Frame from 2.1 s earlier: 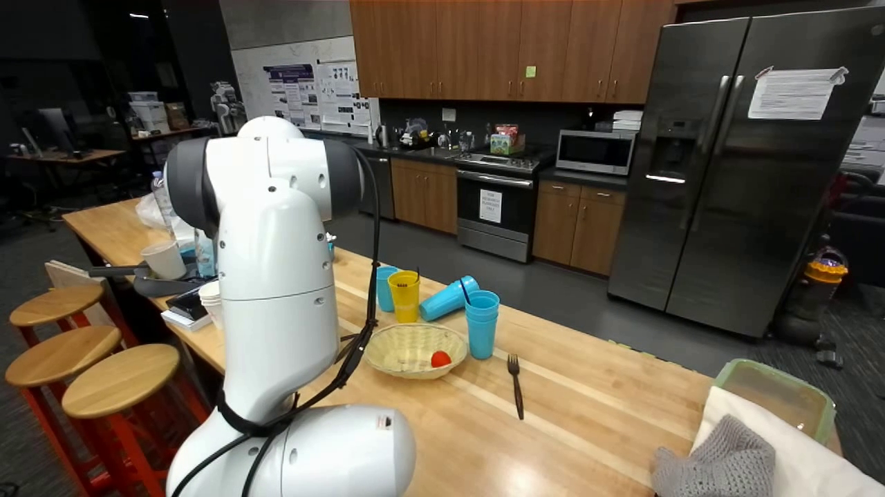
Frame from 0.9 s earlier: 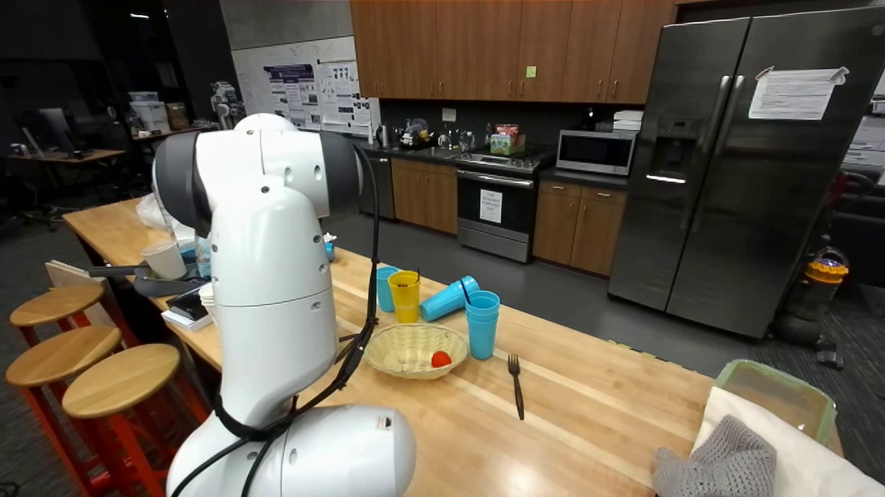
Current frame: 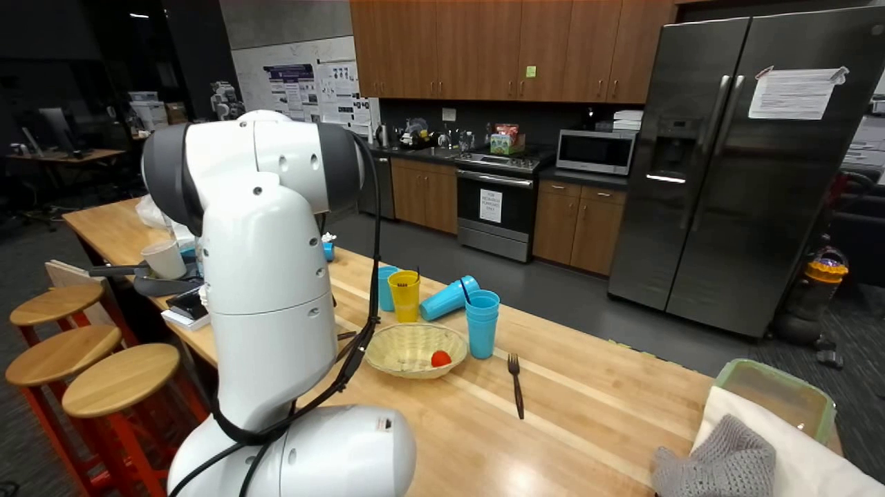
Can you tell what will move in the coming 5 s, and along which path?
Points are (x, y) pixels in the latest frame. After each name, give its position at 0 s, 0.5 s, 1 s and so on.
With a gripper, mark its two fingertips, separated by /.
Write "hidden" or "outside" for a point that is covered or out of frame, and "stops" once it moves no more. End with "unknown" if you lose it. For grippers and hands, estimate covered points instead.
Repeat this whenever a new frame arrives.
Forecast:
gripper: (316, 345)/(333, 326) (334, 337)/(350, 316) (344, 340)/(361, 319) (339, 347)/(352, 333) (339, 343)/(340, 341) (345, 335)/(345, 335) (340, 341)/(348, 333) (334, 347)/(353, 328) (334, 344)/(355, 324) (322, 355)/(344, 336) (327, 351)/(344, 336)

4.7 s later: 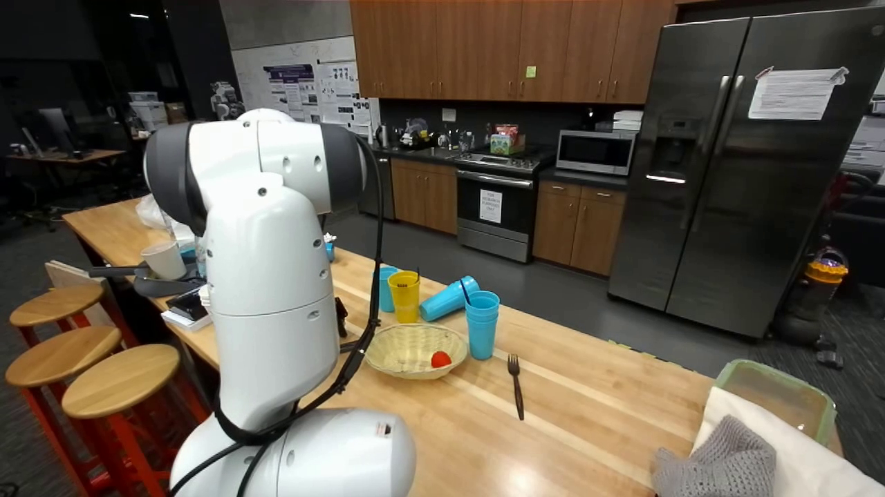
black plastic utensil: (348, 342) (348, 342) (349, 342) (354, 335) (363, 313) (364, 282) (365, 253) (377, 232) (403, 215) (407, 217) (400, 224)
gripper: (322, 355)/(344, 337) (333, 345)/(344, 336) (342, 338)/(343, 336) (347, 337)/(348, 335) (354, 314)/(355, 313) (358, 286)/(359, 285) (364, 256)/(365, 255) (377, 234)/(377, 233) (406, 214)/(407, 213) (406, 220)/(407, 220) (402, 224)/(403, 224)

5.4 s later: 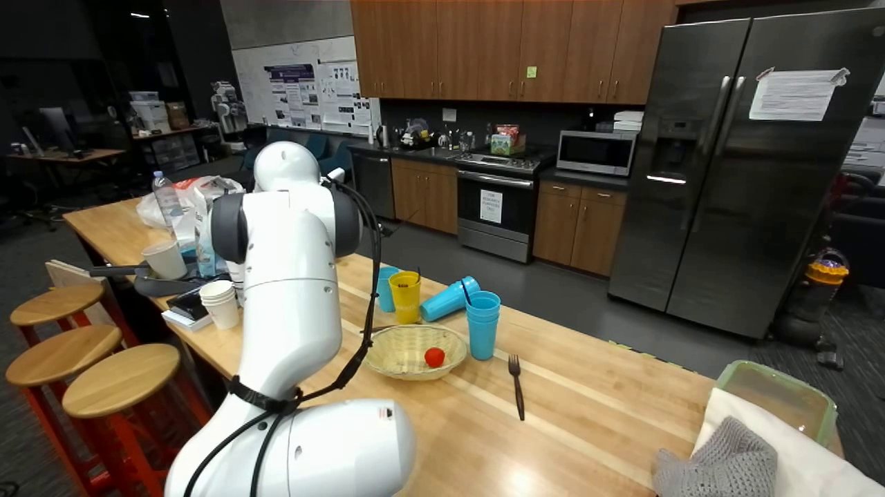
black plastic utensil: (391, 231) (388, 231) (384, 232) (380, 232) (374, 233) (363, 236) hidden hidden hidden hidden hidden
gripper: (392, 233)/(392, 233) (389, 233)/(389, 233) (386, 231)/(390, 234) (381, 228)/(387, 233) (379, 228)/(383, 232) (374, 233)/(371, 236) (372, 240)/(364, 245) (375, 239)/(364, 253) (374, 239)/(360, 254) (366, 242)/(350, 255) (362, 244)/(347, 256)

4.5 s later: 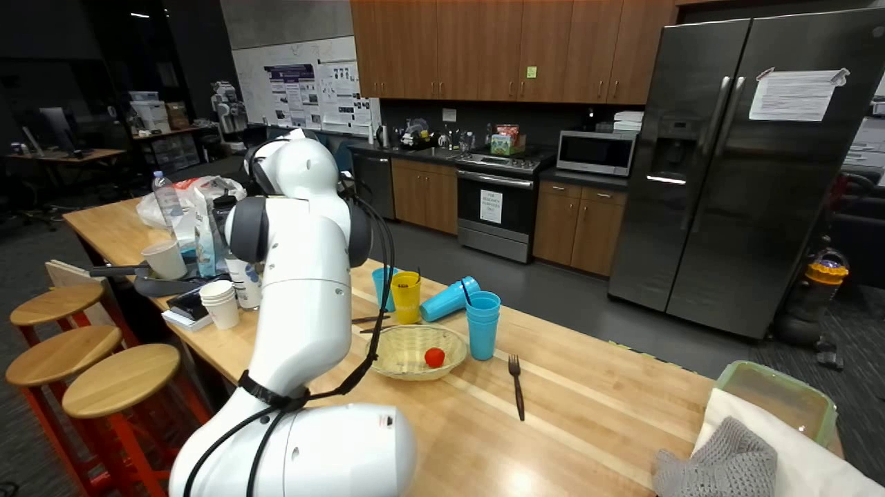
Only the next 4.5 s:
gripper: (366, 242)/(349, 255) (362, 244)/(347, 256) (362, 244)/(348, 256) (362, 244)/(348, 256) (347, 252)/(335, 259) (326, 264)/(317, 264) (331, 272)/(323, 285) (328, 280)/(321, 294) stops

